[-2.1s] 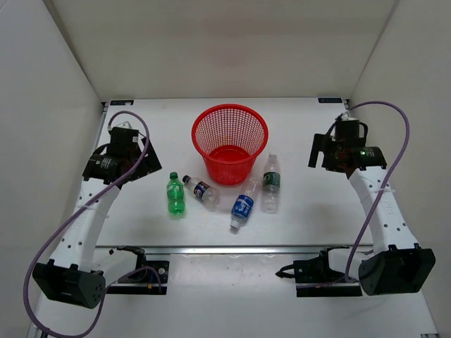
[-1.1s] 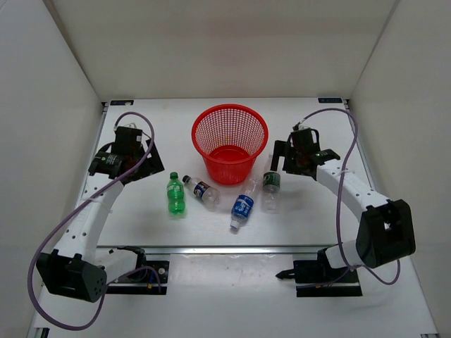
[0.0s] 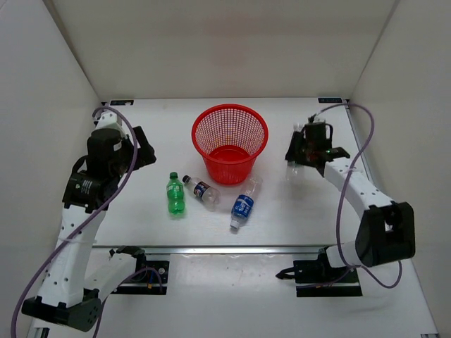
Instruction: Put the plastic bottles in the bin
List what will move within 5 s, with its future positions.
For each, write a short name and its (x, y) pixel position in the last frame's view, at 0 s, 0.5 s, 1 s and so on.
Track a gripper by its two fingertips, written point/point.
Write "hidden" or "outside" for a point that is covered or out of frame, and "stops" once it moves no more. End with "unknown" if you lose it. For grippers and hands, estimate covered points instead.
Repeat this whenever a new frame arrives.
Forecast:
clear bottle with green label: (296, 154) (260, 114) (226, 141) (223, 146) (223, 146) (223, 146) (223, 146) (223, 145) (221, 145) stops
green soda bottle: (175, 194) (175, 194) (175, 194) (175, 194) (175, 194) (171, 188) (171, 139) (211, 122) (240, 148) (233, 155) (233, 155)
robot's left gripper: (125, 157)/(152, 148) (136, 174)/(161, 167) (142, 183)/(166, 176) (146, 172)/(171, 164) (161, 201)/(183, 195) (168, 205)/(184, 201) (155, 140)/(173, 134) (215, 122)/(235, 121) (188, 123)/(214, 121) (124, 182)/(150, 171) (122, 191)/(148, 180)
robot's right gripper: (287, 156)/(297, 158) (244, 108)/(256, 106) (221, 117)/(245, 110) (318, 138)/(346, 145) (333, 165)/(361, 174) (331, 169)/(358, 178) (325, 170)/(351, 178) (309, 152)/(334, 159) (281, 160)/(305, 163) (248, 194)/(270, 195) (239, 198)/(261, 200)

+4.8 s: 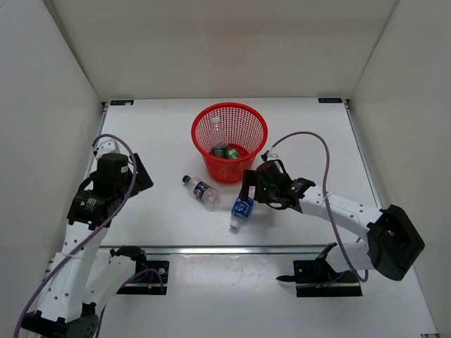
clear bottle with blue label: (245, 202) (258, 203) (257, 146) (244, 133) (238, 144) stops
small bottle with black cap: (202, 190) (202, 190) (202, 190) (202, 190) (202, 190) (202, 190) (202, 190) (200, 192) (186, 166) (193, 119) (227, 143)
robot's left gripper: (122, 189)/(148, 177) (122, 191)/(148, 180) (128, 189)/(153, 178) (133, 188)/(159, 178) (137, 189)/(162, 180) (152, 189)/(175, 180) (168, 193)/(188, 180) (186, 195)/(203, 181) (180, 194)/(193, 183) (184, 102)/(201, 92) (198, 117)/(223, 111)
robot's right gripper: (240, 195)/(262, 197) (249, 201)/(258, 202) (281, 127)/(294, 129) (228, 117)/(242, 111) (231, 112)/(257, 103) (318, 154)/(345, 161) (320, 171)/(347, 177) (324, 175)/(352, 181) (328, 176)/(356, 182) stops

